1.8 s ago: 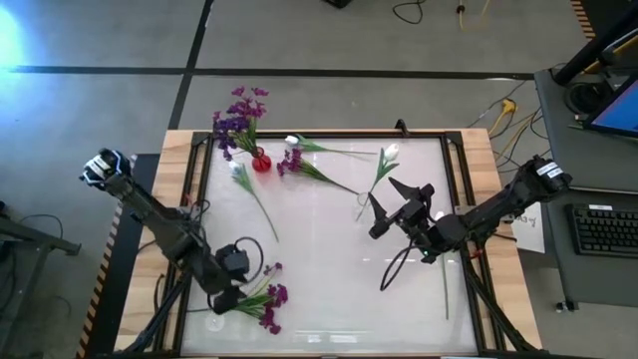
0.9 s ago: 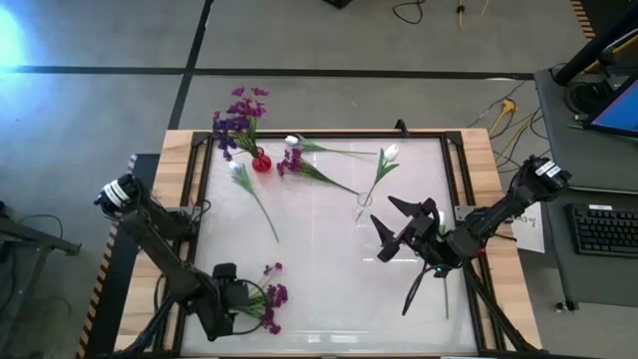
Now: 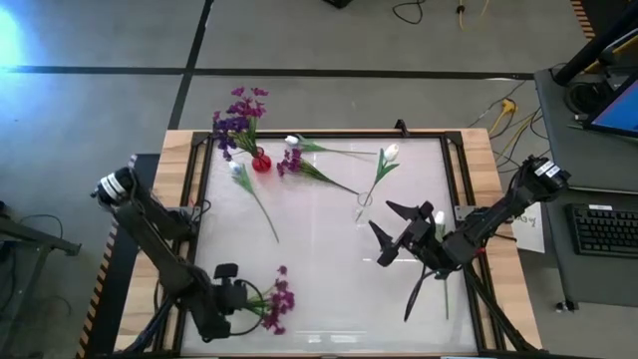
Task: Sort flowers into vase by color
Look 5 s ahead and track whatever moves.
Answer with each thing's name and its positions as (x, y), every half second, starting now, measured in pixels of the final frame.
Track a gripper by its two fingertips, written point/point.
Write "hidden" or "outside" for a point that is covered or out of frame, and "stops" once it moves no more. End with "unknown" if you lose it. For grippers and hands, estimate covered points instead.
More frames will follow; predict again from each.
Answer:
magenta flower bunch: (255, 302) (274, 292) (286, 267) (296, 244) (298, 220) (296, 177) (292, 149) (280, 134) (264, 127) (255, 128) (255, 130)
robot's left gripper: (241, 304)/(241, 305) (275, 283)/(275, 283) (295, 257)/(295, 257) (298, 237)/(298, 237) (302, 234)/(302, 237) (271, 186)/(280, 198) (272, 173)/(277, 183) (268, 181)/(271, 190) (264, 196)/(265, 207) (260, 204)/(261, 211) (260, 204)/(261, 211)
robot's right gripper: (369, 221)/(385, 203) (343, 250)/(353, 226) (301, 264)/(309, 238) (287, 253)/(292, 230) (289, 235)/(289, 234) (293, 191)/(293, 191) (289, 149)/(289, 149) (275, 130)/(275, 130) (255, 127)/(256, 127) (251, 130)/(251, 130) (251, 133)/(253, 131)

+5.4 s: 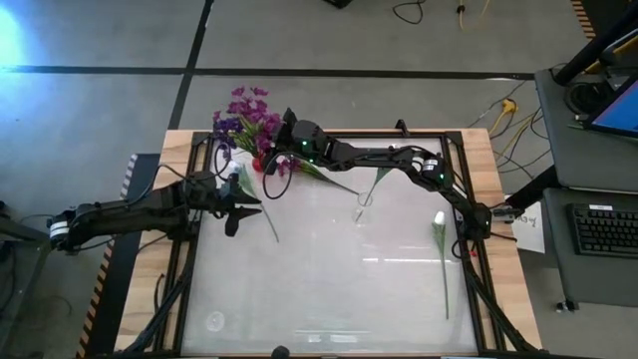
magenta flower bunch: (258, 133) (257, 141) (257, 140) (257, 140) (261, 142) stops
white tulip: (251, 193) (251, 193) (251, 193) (251, 193) (251, 193) (251, 193) (251, 193) (251, 193) (251, 193) (263, 227) (273, 246)
robot's right gripper: (252, 139)/(255, 131) (253, 149)/(261, 132) (255, 148)/(264, 127) (257, 146)/(267, 125) (260, 142)/(270, 120) (279, 178)/(288, 153) (276, 227)/(283, 204) (267, 232)/(275, 211) (271, 237)/(273, 228) (296, 242)/(296, 242) (324, 257)/(324, 257)

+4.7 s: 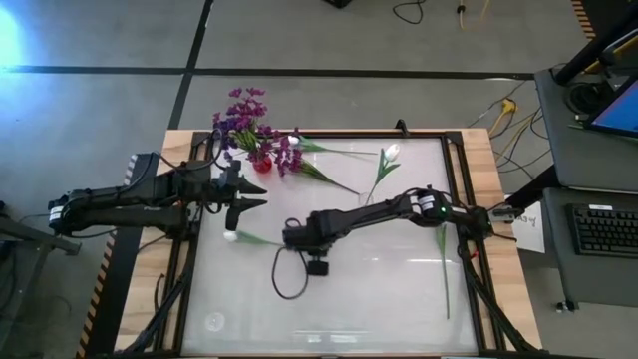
white tulip: (269, 243) (276, 248) (280, 252) (278, 252) (275, 249) (277, 237) (328, 186) (352, 163) stops
robot's left gripper: (266, 193)/(266, 201) (266, 193)/(267, 201) (267, 188)/(267, 196) (265, 188)/(265, 196) (264, 186)/(264, 195) (254, 175)/(254, 185) stops
robot's right gripper: (315, 250)/(315, 250) (326, 259)/(326, 255) (270, 254)/(271, 241) (266, 257)/(267, 246) (264, 251)/(264, 251) (272, 244)/(272, 244) (324, 174)/(324, 174) (350, 151)/(350, 151) (353, 149)/(353, 148) (353, 152)/(353, 152) (352, 153)/(360, 149)

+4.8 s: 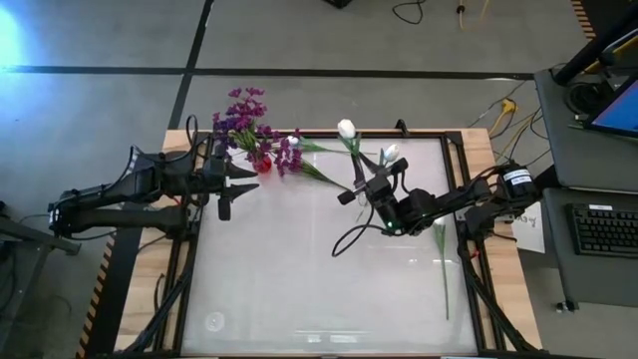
white tulip: (355, 162) (357, 167) (358, 173) stops
robot's left gripper: (258, 175)/(259, 184) (259, 176)/(260, 185) (264, 179)/(266, 187) (265, 179)/(266, 187) (266, 179)/(267, 188) (270, 177)/(271, 185) (287, 189)/(288, 197) (282, 181)/(283, 190) (302, 180)/(302, 194) (321, 185)/(316, 200) (323, 174)/(320, 189)
robot's right gripper: (353, 153)/(357, 150) (350, 158)/(362, 151) (343, 165)/(359, 156) (343, 164)/(363, 154) (346, 156)/(368, 144) (332, 145)/(353, 131) (317, 157)/(330, 136) (329, 109)/(340, 93) (341, 110)/(351, 95) (341, 110)/(352, 94) (344, 115)/(354, 99)

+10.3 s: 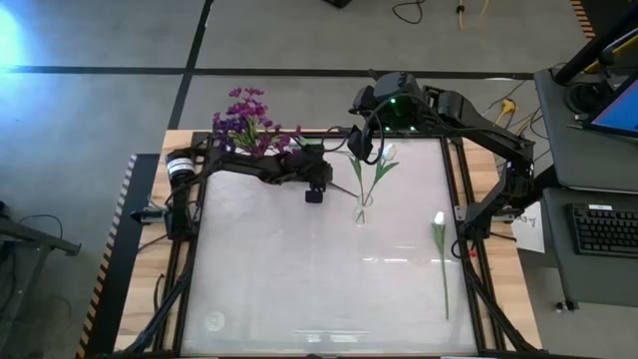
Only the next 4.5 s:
slim magenta flower bunch: (309, 173) (308, 173) (301, 173) (297, 181) (295, 190) stops
robot's left gripper: (331, 172)/(330, 176) (328, 174)/(328, 178) (320, 181)/(319, 185) (314, 193)/(313, 197) (316, 193)/(315, 198) (310, 199)/(309, 204) (287, 220)/(286, 226) (265, 219)/(264, 225) (255, 218)/(254, 224) (255, 219)/(254, 225)
robot's right gripper: (339, 130)/(348, 113) (338, 133)/(347, 116) (338, 133)/(347, 116) (339, 133)/(347, 116) (338, 133)/(347, 115) (335, 137)/(343, 120) (329, 161)/(337, 142) (311, 202)/(318, 183) (302, 214)/(310, 197) (300, 218)/(307, 201)

